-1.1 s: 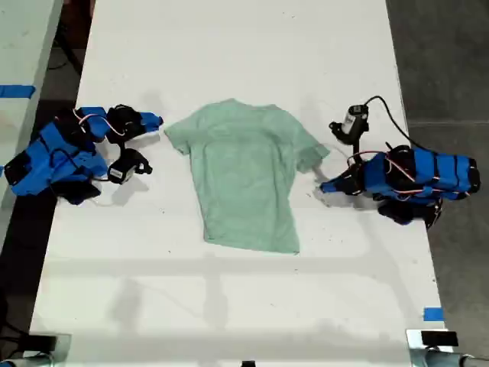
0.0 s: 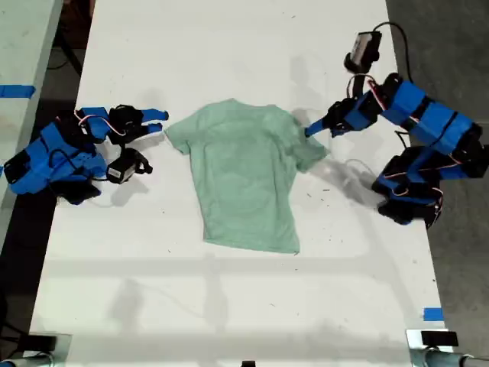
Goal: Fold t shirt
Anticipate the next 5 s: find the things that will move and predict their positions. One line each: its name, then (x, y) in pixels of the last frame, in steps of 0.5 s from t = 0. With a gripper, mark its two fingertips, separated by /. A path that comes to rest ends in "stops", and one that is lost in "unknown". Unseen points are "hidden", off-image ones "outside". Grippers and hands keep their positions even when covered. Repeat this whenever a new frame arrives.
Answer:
light green t-shirt: (246, 171) (246, 171) (256, 174) (250, 176) stops
robot's left gripper: (165, 126)/(168, 121) (162, 115)/(164, 110) (162, 115)/(164, 110) (162, 115)/(164, 110) (161, 115)/(163, 112) (159, 98)/(159, 98) stops
robot's right gripper: (331, 131)/(313, 128) (328, 151)/(313, 150) (313, 134)/(312, 134) (270, 155)/(258, 156) (310, 140)/(307, 140) (330, 166)/(329, 166) (330, 167)/(329, 167) (331, 170)/(330, 170) stops

